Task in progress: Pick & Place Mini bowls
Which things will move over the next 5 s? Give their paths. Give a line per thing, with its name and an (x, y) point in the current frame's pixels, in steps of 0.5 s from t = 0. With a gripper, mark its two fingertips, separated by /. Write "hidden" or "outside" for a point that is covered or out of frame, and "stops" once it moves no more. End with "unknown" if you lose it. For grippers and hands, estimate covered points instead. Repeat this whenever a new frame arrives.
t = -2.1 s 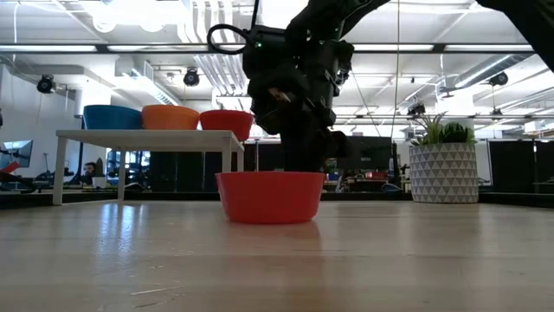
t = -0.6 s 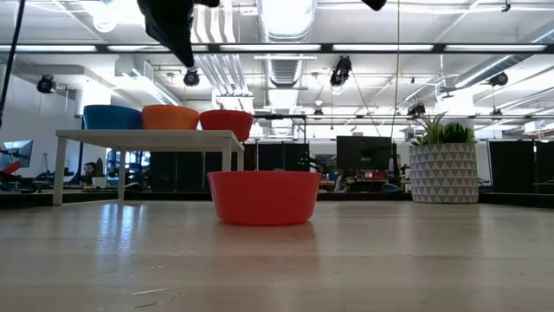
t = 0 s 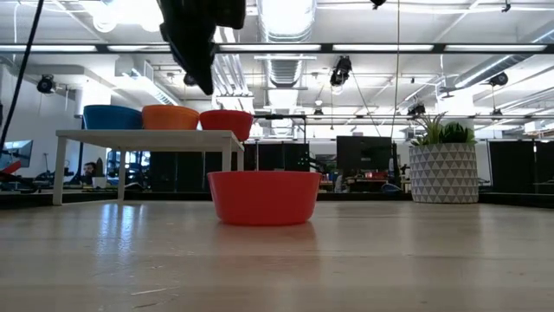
red mini bowl: (264, 198) (264, 198) (264, 198) (262, 198) (252, 159) (247, 63) (231, 71) (226, 94) (227, 100) (225, 112) (224, 115)
robot's left gripper: (208, 92)/(208, 89) (245, 139)/(245, 138) (247, 176)/(248, 176) (242, 195)/(244, 195) (248, 163)/(248, 163) (238, 67)/(238, 67) (214, 73)/(214, 73) (209, 92)/(209, 92) (210, 100)/(210, 100) (207, 101)/(213, 99) (208, 90)/(211, 90)

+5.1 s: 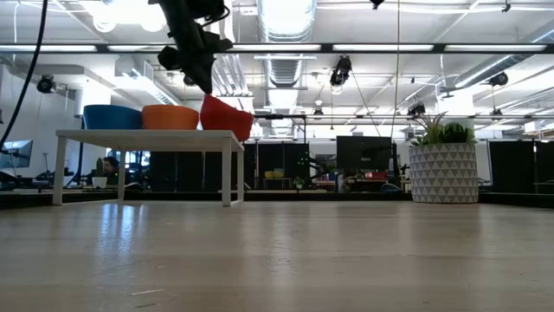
robot's left gripper: (207, 91)/(208, 91) (203, 100)/(203, 100) (203, 63)/(203, 63) (179, 1)/(179, 1) outside outside outside outside outside outside (140, 34)/(140, 34)
robot's right gripper: outside/(346, 1) outside/(346, 1) outside/(348, 1) outside outside outside outside outside outside outside outside

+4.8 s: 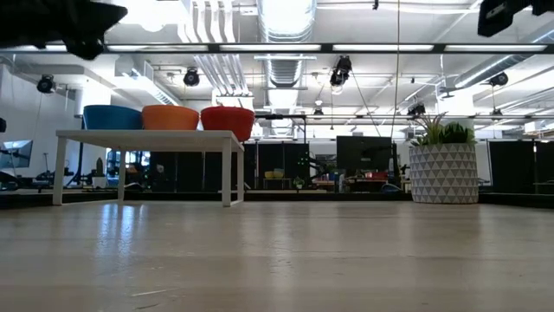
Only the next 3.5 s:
robot's left gripper: (133, 16)/(133, 16) (141, 48)/(141, 48) (132, 72)/(132, 72) (124, 71)/(124, 71) stops
robot's right gripper: outside (463, 22)/(463, 22) (452, 59)/(452, 59) (448, 71)/(448, 71) stops

